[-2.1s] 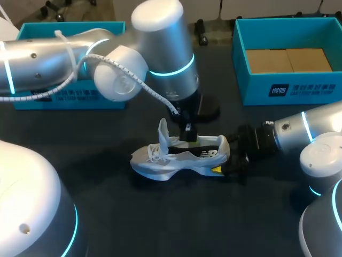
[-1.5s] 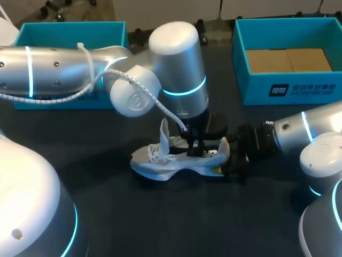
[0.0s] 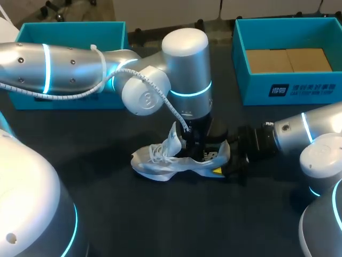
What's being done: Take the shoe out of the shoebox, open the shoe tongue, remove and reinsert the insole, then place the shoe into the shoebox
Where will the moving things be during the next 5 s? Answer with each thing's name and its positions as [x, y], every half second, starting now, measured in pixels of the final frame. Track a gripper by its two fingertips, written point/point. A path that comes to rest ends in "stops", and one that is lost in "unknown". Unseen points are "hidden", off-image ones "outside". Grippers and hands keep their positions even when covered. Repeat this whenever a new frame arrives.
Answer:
blue and black insole: [183, 156] [183, 156] [183, 156] [182, 155] [182, 151] [183, 149] [188, 147] [191, 148] [193, 149] stops
robot's left gripper: [200, 158]/[198, 166] [199, 158]/[198, 165] [197, 162]/[196, 163] [191, 159]/[191, 160] [187, 150]/[187, 150] [187, 145]/[187, 146] [197, 141]/[197, 142] [200, 143]/[200, 144] [205, 140]/[203, 151] [204, 142]/[202, 154] [206, 144]/[206, 157]

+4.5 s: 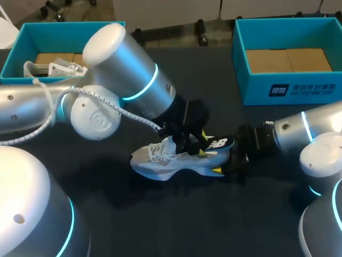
blue and black insole: [193, 150] [193, 150] [194, 150] [194, 150] [195, 148] [197, 145] [201, 139] [203, 126] [209, 111] [220, 96] [226, 88]
robot's left gripper: [204, 142]/[202, 154] [206, 144]/[206, 157] [209, 144]/[210, 157] [207, 140]/[209, 154] [209, 148]/[209, 149] [213, 141]/[213, 143] [214, 133]/[214, 135] [215, 118]/[215, 119] [221, 102]/[221, 103] [233, 87]/[233, 88] [243, 68]/[242, 70]

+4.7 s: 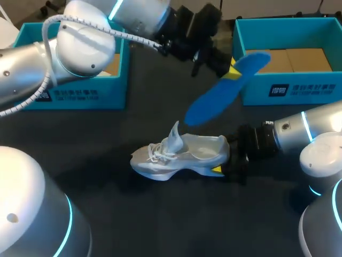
blue and black insole: [224, 90] [226, 86] [228, 82] [231, 78] [236, 73] [237, 67] [235, 61] [227, 59] [221, 59] [220, 62] [219, 65]
robot's left gripper: [239, 75]/[239, 76] [243, 61]/[243, 63] [238, 64]/[237, 65] [237, 64]/[237, 65] [243, 50]/[243, 51] [245, 38]/[245, 38] [239, 31]/[239, 31] [225, 24]/[225, 24] [225, 25]/[225, 25] [225, 31]/[224, 31] [222, 33]/[222, 33]

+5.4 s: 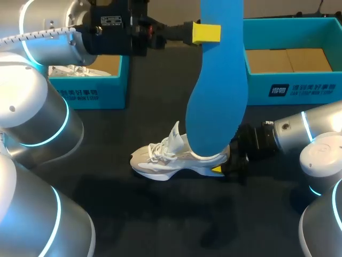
robot's right gripper: [212, 170]/[210, 149] [212, 170]/[210, 149] [212, 171]/[210, 148] [213, 170]/[212, 146] [220, 167]/[219, 143] [221, 161]/[221, 136] [221, 158]/[222, 133] [226, 157]/[227, 131] [226, 157]/[227, 131] [223, 150]/[223, 124] [221, 152]/[220, 126]

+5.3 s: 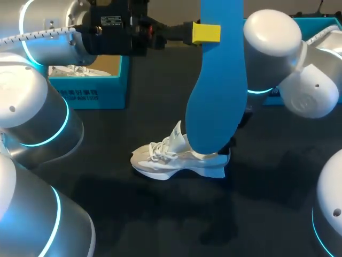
white and beige sneaker: [181, 156] [181, 156] [181, 156] [181, 156] [181, 156] [181, 156] [181, 156] [181, 156] [181, 156] [181, 149] [182, 143]
robot's right gripper: [220, 153]/[218, 127] [220, 153]/[219, 127] [220, 153]/[219, 127] [216, 153]/[216, 127] [211, 145]/[210, 121] [204, 148]/[203, 124] [200, 151]/[200, 131] [197, 146]/[197, 137] [196, 143]/[196, 142] [198, 139]/[198, 138] [199, 135]/[199, 134]

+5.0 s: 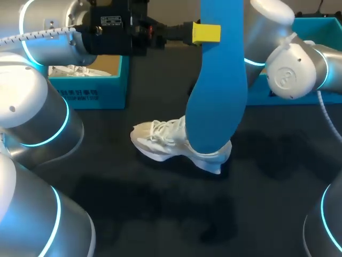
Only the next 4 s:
white and beige sneaker: [182, 143] [183, 145] [183, 142] [189, 138] [194, 135] [196, 131] [191, 131] [193, 132] [193, 133]
robot's right gripper: [199, 135]/[199, 134] [201, 136]/[202, 135] [200, 140]/[201, 140] [203, 140]/[204, 140] [205, 139]/[206, 139] [206, 137]/[207, 137] [202, 135]/[203, 135] [205, 135]/[206, 135] [203, 137]/[204, 138]

